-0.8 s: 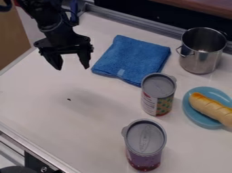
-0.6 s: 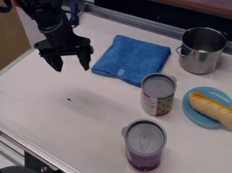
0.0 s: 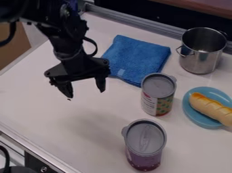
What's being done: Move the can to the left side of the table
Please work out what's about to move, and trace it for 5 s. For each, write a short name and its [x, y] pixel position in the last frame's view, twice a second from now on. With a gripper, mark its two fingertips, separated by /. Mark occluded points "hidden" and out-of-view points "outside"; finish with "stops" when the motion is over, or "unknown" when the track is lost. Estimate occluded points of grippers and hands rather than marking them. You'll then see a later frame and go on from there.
purple can with gray lid: [144, 144] [144, 144] [144, 144] [144, 144] [144, 144] [142, 142] [129, 130] [115, 118] [91, 104] [67, 91] [53, 82]
black robot gripper: [71, 98]/[102, 92] [94, 131]/[128, 117] [125, 149]/[155, 127] [148, 159]/[173, 134] [157, 165]/[178, 139] [158, 167]/[177, 139] [143, 152]/[162, 128] [125, 137]/[144, 116] [99, 122]/[118, 103] [73, 107]/[92, 89] [62, 99]/[84, 84]

